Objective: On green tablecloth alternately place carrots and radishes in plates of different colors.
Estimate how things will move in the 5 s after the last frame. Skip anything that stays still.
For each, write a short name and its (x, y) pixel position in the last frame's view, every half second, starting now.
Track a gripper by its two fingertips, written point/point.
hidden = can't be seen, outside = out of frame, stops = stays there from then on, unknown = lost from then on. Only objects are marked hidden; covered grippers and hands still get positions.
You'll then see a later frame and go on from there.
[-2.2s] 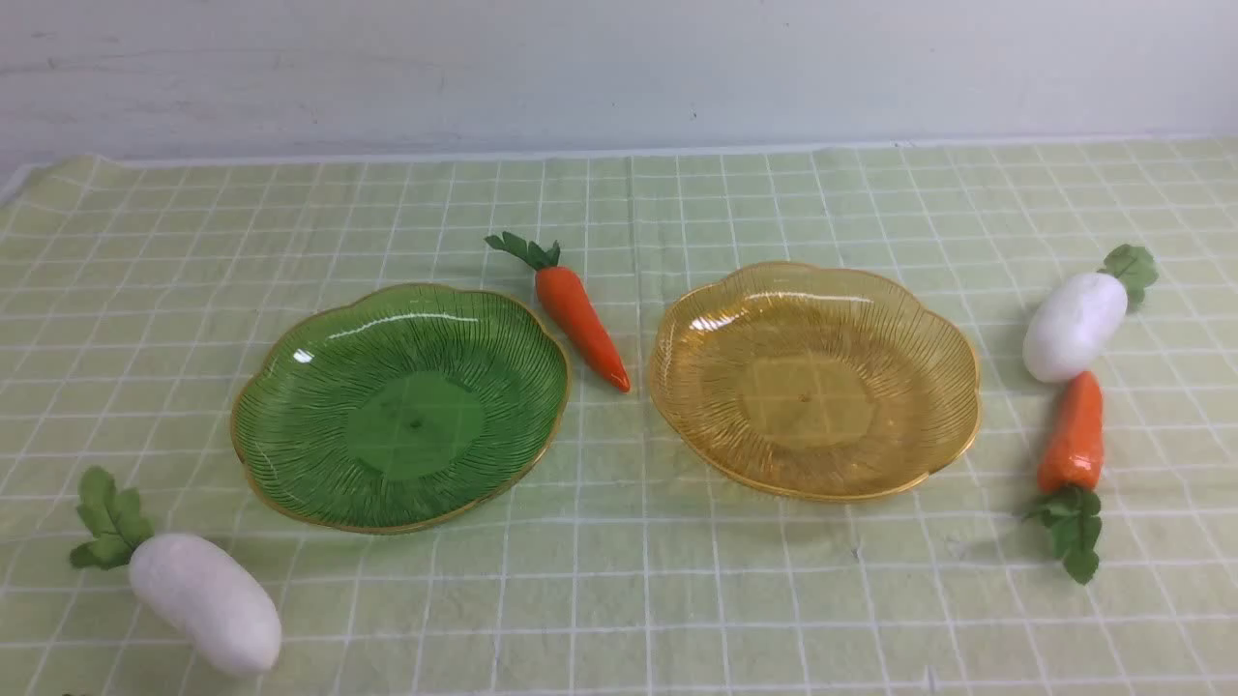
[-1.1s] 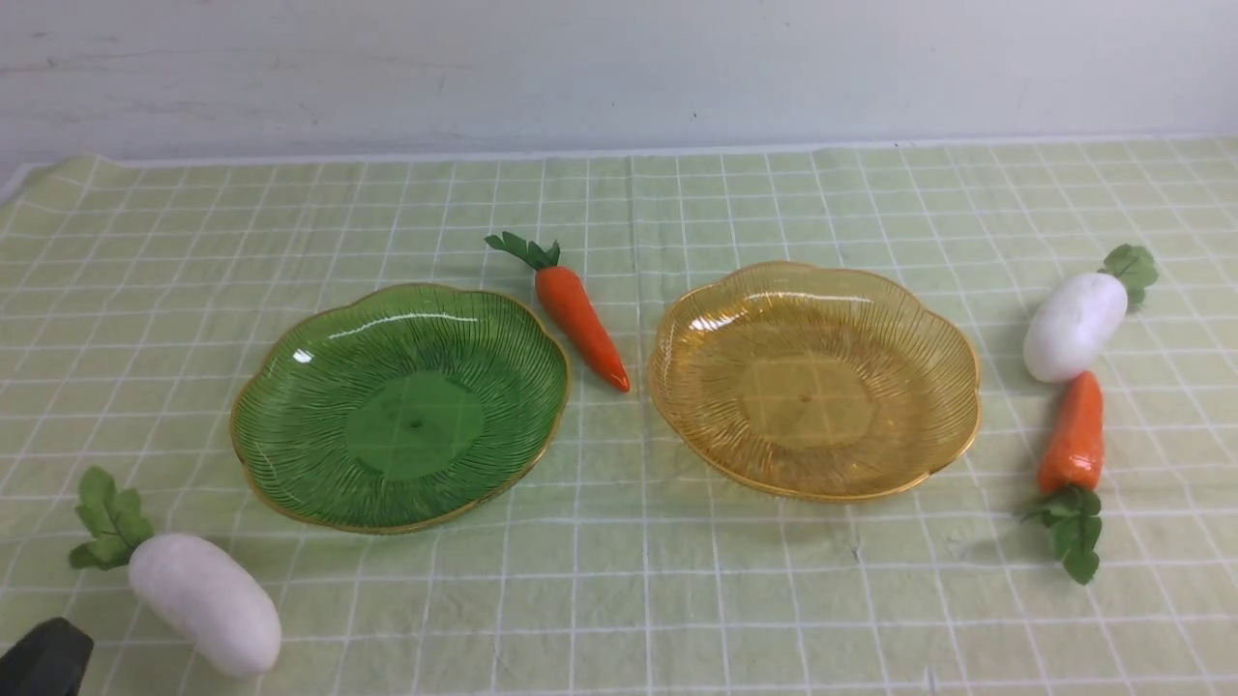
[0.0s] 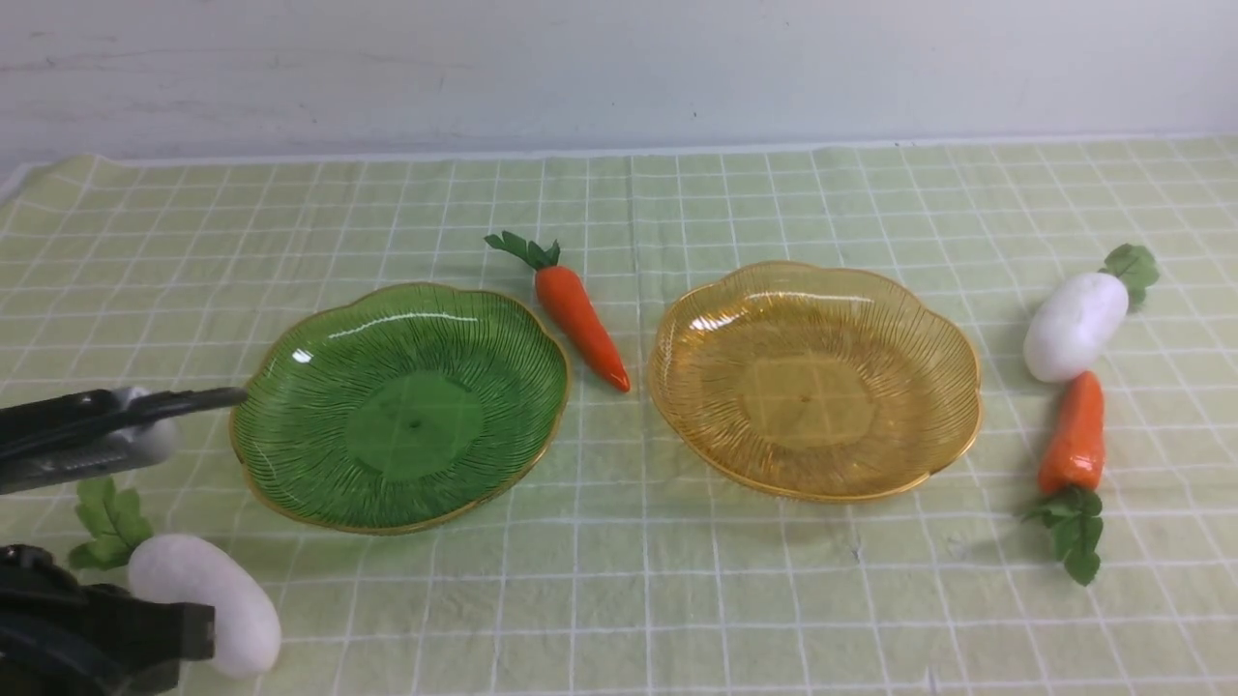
long white radish: (184, 582) (184, 583) (186, 586) (171, 574) (216, 462) (322, 341) (361, 395) stops
plump white radish: (1087, 315) (1087, 315) (1087, 315) (1087, 315) (1087, 315) (1089, 315) (1079, 310) (1063, 309) stops
slender orange carrot: (569, 311) (569, 311) (569, 311) (569, 311) (569, 311) (569, 311) (569, 311) (569, 311) (569, 311) (569, 311) (606, 276)
thick orange carrot: (1072, 472) (1072, 472) (1072, 472) (1072, 472) (1072, 472) (1067, 467) (1068, 414) (957, 310) (784, 363) (784, 392) (788, 393)
robot's left gripper: (159, 663)/(159, 663) (92, 559)/(100, 555) (121, 597)/(220, 541) (158, 604)/(227, 563) (163, 432)/(240, 422) (296, 335)/(360, 338) (307, 337)/(388, 338) (435, 167)/(435, 167) (551, 231)/(610, 225) (547, 260)/(616, 256) (553, 283)/(611, 279)
robot's right gripper: outside outside (1210, 501)/(1210, 501) (1214, 463)/(1214, 463) (1178, 397)/(1178, 397) (1118, 415)/(1145, 422) (1054, 446)/(1104, 461) (932, 261)/(969, 273) (799, 333)/(862, 349) (810, 289)/(889, 296) (817, 284)/(894, 287)

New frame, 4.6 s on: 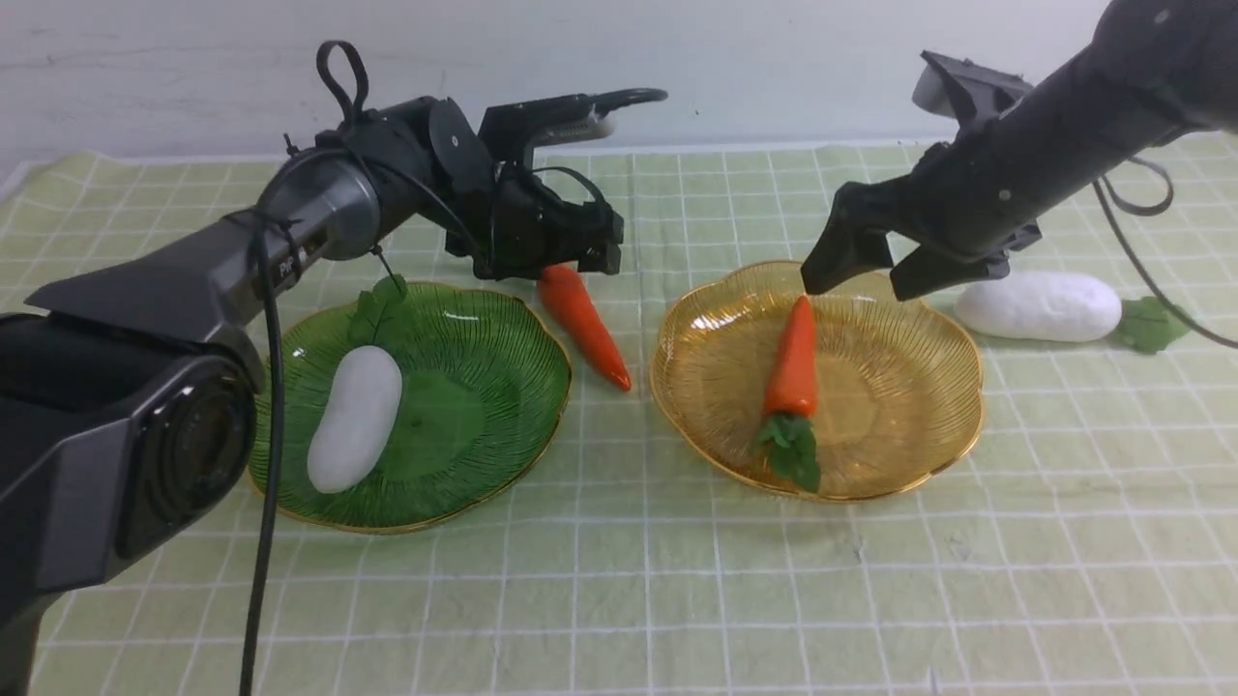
plump white radish: (1064, 311) (1064, 311) (1064, 311) (1065, 310) (1065, 308) (1093, 312) (900, 199) (551, 283) (457, 341) (432, 377) (427, 385)
slender orange carrot: (569, 311) (615, 267) (662, 223) (699, 272) (733, 343) (747, 371) stops
robot's left gripper: (549, 269)/(616, 265) (562, 285)/(612, 282) (607, 204)/(649, 203) (740, 295)/(786, 300) (700, 306)/(784, 316) (732, 35)/(734, 35) outside (98, 30)/(98, 30) outside outside outside
robot's right gripper: (812, 283)/(891, 288) (818, 284)/(895, 287) (982, 150)/(1041, 131) (1029, 278)/(1066, 254) (999, 323)/(1056, 270) (1055, 283)/(1107, 256) (802, 124)/(857, 133) (469, 252)/(523, 268) (438, 272)/(511, 301) outside outside

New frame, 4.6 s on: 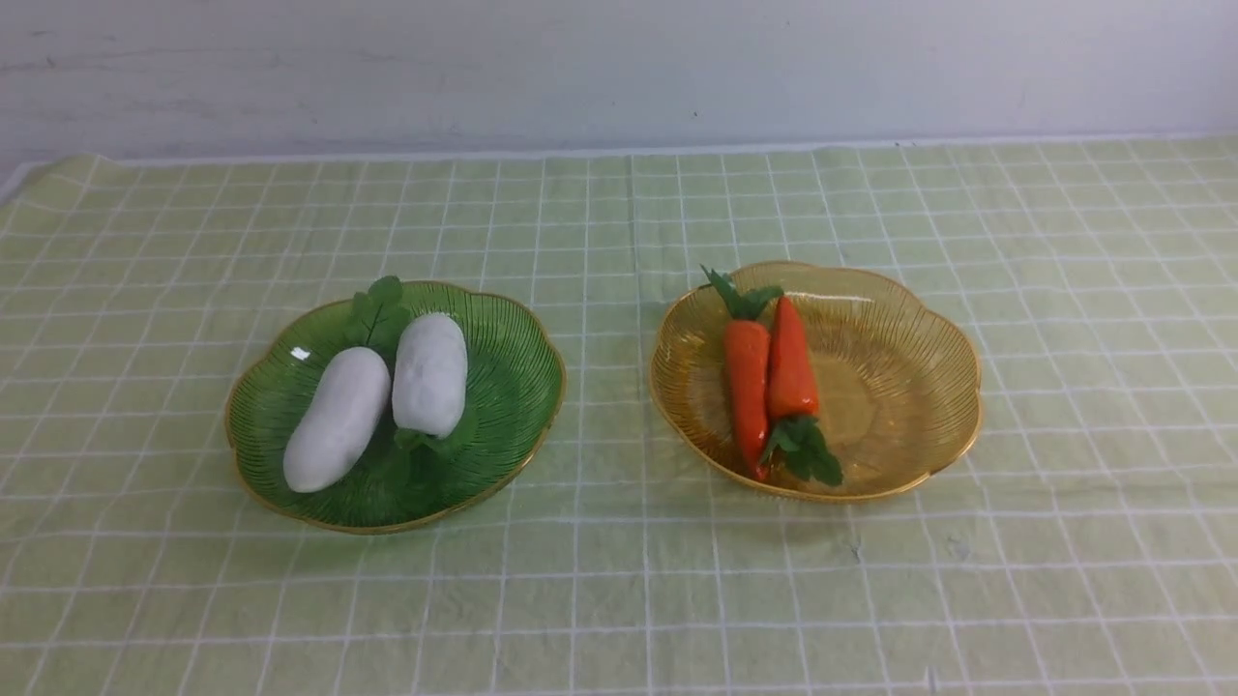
robot's left gripper: outside outside outside (20, 588)/(20, 588) (14, 574)/(14, 574) (54, 686)/(54, 686) outside stops

